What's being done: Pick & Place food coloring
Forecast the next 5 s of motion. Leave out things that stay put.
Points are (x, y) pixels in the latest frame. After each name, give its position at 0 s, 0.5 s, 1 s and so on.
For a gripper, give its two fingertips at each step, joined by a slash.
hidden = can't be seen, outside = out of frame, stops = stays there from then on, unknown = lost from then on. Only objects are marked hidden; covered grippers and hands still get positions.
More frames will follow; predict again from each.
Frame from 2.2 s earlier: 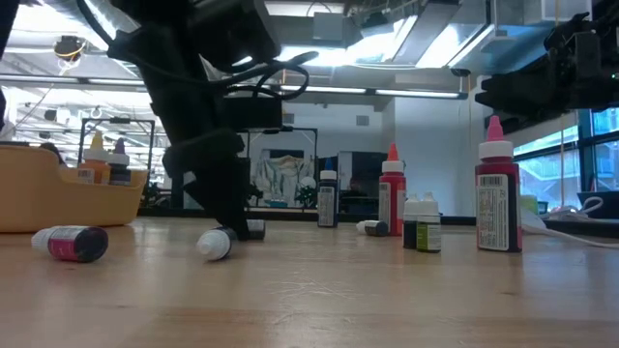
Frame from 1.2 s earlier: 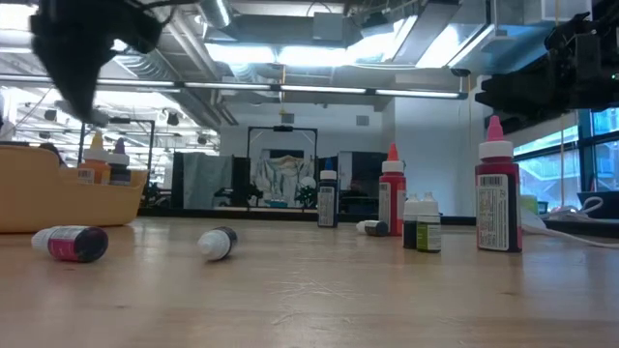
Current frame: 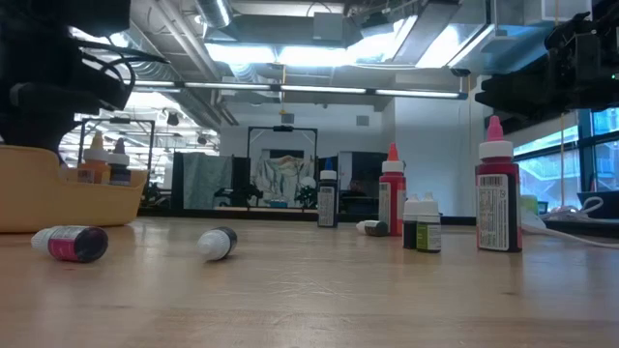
robot's left gripper: (34, 181)/(39, 184) (39, 183)/(41, 186) (136, 120)/(142, 115) (297, 56)/(298, 42) (336, 97)/(340, 90) (330, 129)/(344, 127) (328, 120)/(341, 114) (333, 155)/(344, 154) (328, 180)/(337, 181) stops

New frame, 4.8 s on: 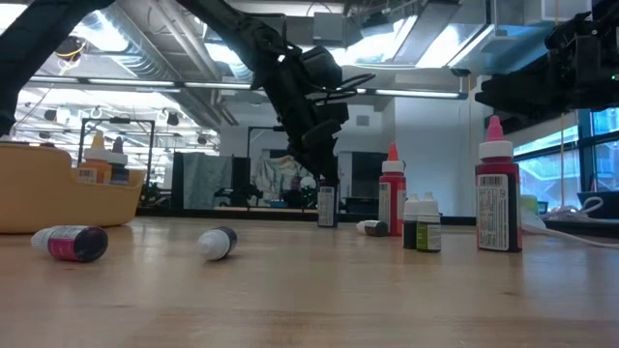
tall blue-tipped bottle: (328, 196) (329, 196) (330, 195) (327, 184) (291, 131) (192, 92) (121, 93) (90, 115) (84, 145) (78, 175) (79, 175)
robot's left gripper: (328, 182)/(335, 182) (329, 182)/(335, 183) (327, 189)/(332, 191) (333, 188)/(337, 190) (298, 120)/(304, 117) (188, 94)/(196, 88) (117, 91)/(128, 87) (82, 125)/(97, 126) (83, 156)/(98, 157) (84, 162)/(101, 163) (84, 161)/(102, 163)

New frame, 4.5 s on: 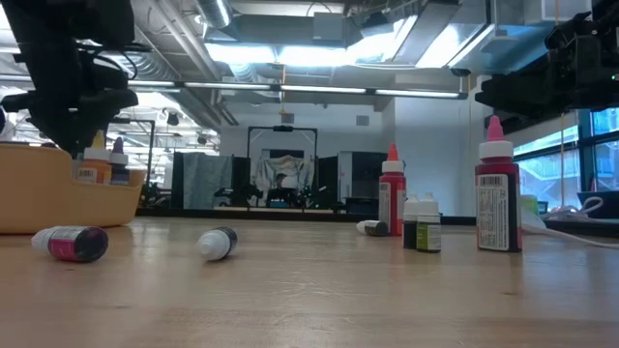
robot's left gripper: (84, 162)/(101, 163) (84, 161)/(102, 163) (82, 162)/(99, 164) (82, 161)/(102, 163) (118, 118)/(135, 115) (258, 60)/(262, 42) (247, 130)/(231, 109) (80, 121)/(23, 99) outside outside outside

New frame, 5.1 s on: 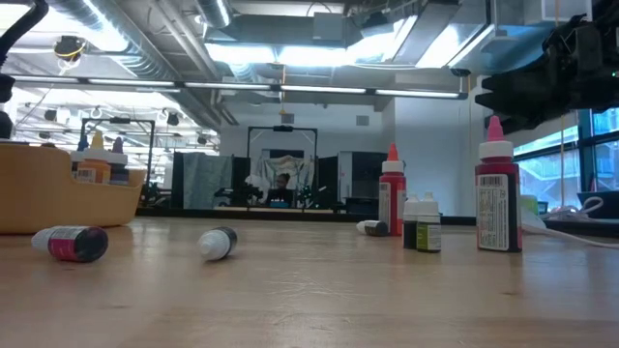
robot's left gripper: outside outside outside (19, 156)/(21, 156) (40, 166)/(44, 165) (45, 164)/(50, 163) (127, 44)/(104, 11) outside outside outside outside

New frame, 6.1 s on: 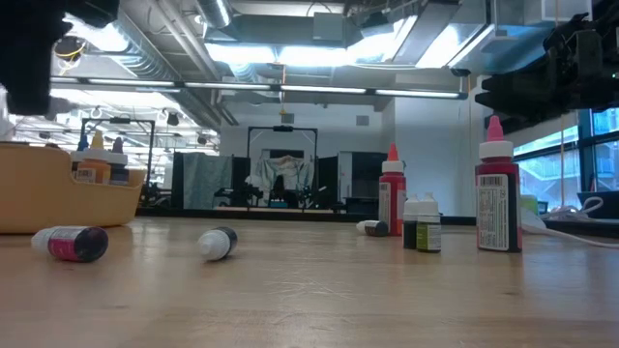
small bottle with magenta label: (71, 244) (71, 244) (71, 244) (71, 244) (71, 244) (70, 243) (70, 243) (69, 243) (60, 232) (58, 121) (29, 113)
robot's left gripper: (34, 113)/(38, 112) (34, 147)/(42, 149) (33, 172)/(41, 174) (37, 171)/(48, 176) (83, 136)/(86, 139) (150, 100)/(125, 83) (88, 242)/(39, 244) (88, 253)/(47, 257) (88, 252)/(71, 254) (91, 122)/(90, 120) (47, 111)/(52, 113)

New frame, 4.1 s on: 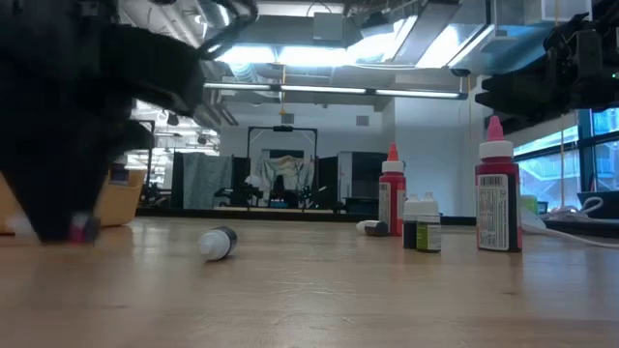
small bottle with magenta label: (56, 226) (58, 95) (21, 118) hidden hidden hidden hidden hidden hidden hidden hidden
robot's left gripper: (76, 238)/(62, 239) (70, 109)/(70, 107) (25, 124)/(31, 128) (32, 165)/(40, 167) (37, 184)/(45, 185) (36, 184)/(47, 185) (125, 123)/(122, 114) (219, 121)/(194, 114) (278, 186)/(245, 190) (256, 189)/(215, 191) (242, 227)/(199, 232)

